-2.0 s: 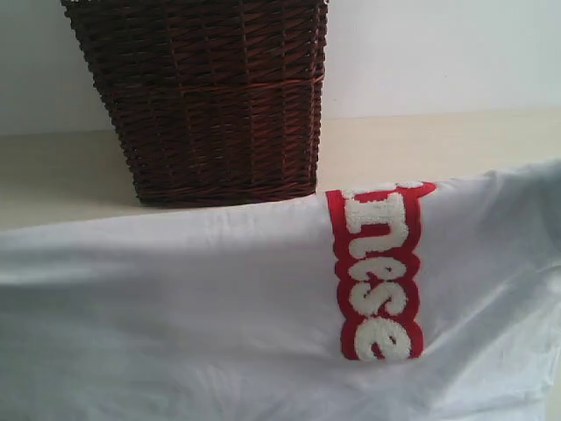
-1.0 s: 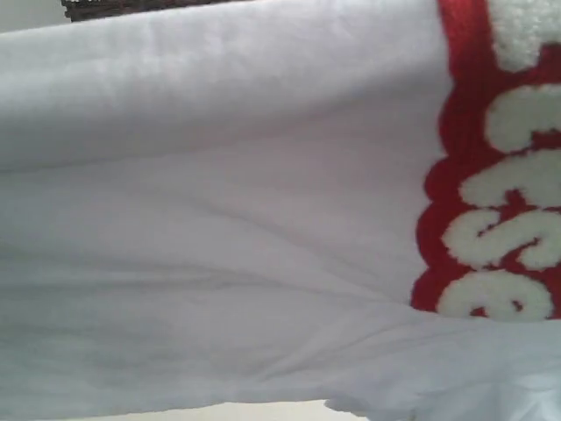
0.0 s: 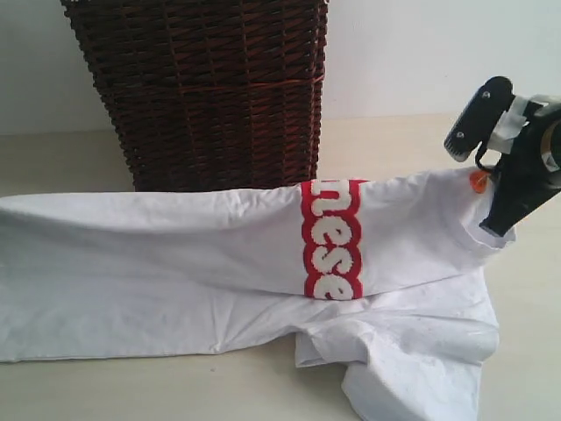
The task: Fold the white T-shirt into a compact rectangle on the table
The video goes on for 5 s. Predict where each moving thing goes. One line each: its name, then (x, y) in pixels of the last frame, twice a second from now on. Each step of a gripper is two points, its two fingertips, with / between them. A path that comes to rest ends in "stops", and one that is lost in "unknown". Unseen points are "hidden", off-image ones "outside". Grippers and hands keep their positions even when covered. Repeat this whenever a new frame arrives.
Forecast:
white T-shirt with red lettering: (273, 277) (270, 283) (270, 283) (270, 283) (275, 294) (275, 298) (272, 297) stops
robot's left gripper: outside outside/(4, 195) (60, 310)/(81, 328) (82, 315)/(109, 360) (82, 316)/(108, 361) (82, 315)/(108, 360) (85, 290)/(112, 334) (85, 288)/(112, 333) (85, 288)/(112, 333) (100, 267)/(108, 277) outside
robot's right gripper: (500, 180)/(505, 172) (514, 163)/(553, 144) (451, 236)/(470, 227) outside/(396, 367) outside (433, 355)/(433, 352) (397, 258)/(407, 209) (401, 307)/(408, 271) (378, 276)/(390, 246) (368, 204)/(385, 176) (398, 259)/(404, 246)

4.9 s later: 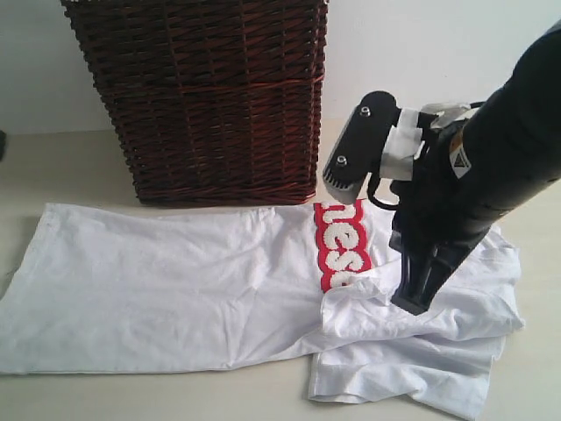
white T-shirt with red lettering: (270, 296) (270, 296) (270, 296) (270, 296) (270, 296) (270, 296) (270, 296) (268, 296) (264, 294) (253, 280) (247, 270)
robot's left gripper: (11, 148)/(12, 148) outside outside outside outside outside outside outside outside stops
robot's right gripper: (397, 248)/(399, 243) (375, 319)/(394, 276) (359, 248)/(360, 246) (324, 264)/(328, 236) (367, 356)/(378, 321) outside/(450, 391) (483, 419)/(489, 399) outside (453, 387)/(453, 385) (442, 258)/(442, 257) (411, 214)/(412, 213)

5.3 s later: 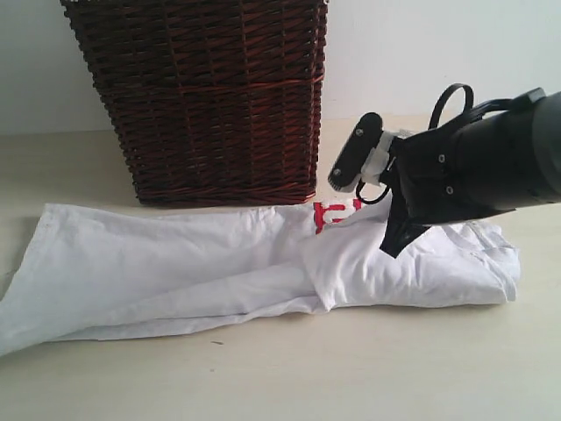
white T-shirt with red lettering: (247, 268) (244, 282) (244, 282) (244, 282) (244, 282) (243, 282) (240, 285) (263, 295) (262, 309) (196, 314) (181, 315)
robot's right gripper: (423, 190)/(424, 189) (413, 209)/(438, 179) (396, 237)/(404, 228) (495, 268)/(543, 273) (451, 273)/(492, 285) (486, 263)/(532, 269) (432, 271)/(469, 284) (484, 320)/(489, 321) (481, 232)/(487, 234) (94, 233)/(112, 234) (76, 301)/(131, 277)

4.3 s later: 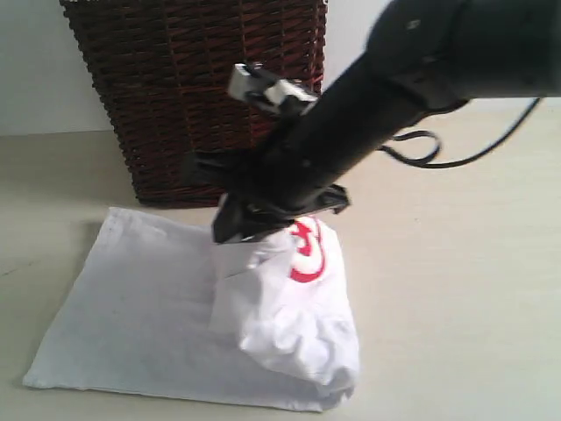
white T-shirt with red lettering: (202, 314) (187, 315) (172, 315) (163, 316) stops
robot's right gripper: (223, 232)/(230, 233) (14, 297)/(76, 284) (168, 232)/(184, 223) (190, 91)/(190, 91) (367, 6)/(367, 6) outside outside outside outside stops

